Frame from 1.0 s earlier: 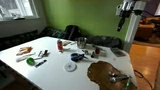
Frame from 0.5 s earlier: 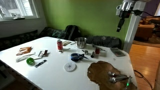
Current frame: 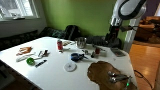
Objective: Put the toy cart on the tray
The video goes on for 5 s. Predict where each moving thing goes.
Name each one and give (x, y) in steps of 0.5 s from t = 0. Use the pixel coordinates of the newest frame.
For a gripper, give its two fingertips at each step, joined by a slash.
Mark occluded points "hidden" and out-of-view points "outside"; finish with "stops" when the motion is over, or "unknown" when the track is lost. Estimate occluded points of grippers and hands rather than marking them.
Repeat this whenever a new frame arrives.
small red toy shopping cart: (98, 51) (98, 51) (98, 51) (98, 51) (98, 51) (99, 51) (99, 50) (101, 48) (109, 55) (112, 63) (108, 69)
gripper: (112, 43)/(107, 45) (107, 48)/(100, 49) (105, 49)/(97, 48) (101, 51)/(93, 50) (100, 51)/(92, 51) (99, 52)/(95, 51) (97, 51)/(96, 51) (98, 47)/(97, 48) (110, 55)/(109, 56) (115, 63)/(114, 64) (110, 68)/(109, 69)

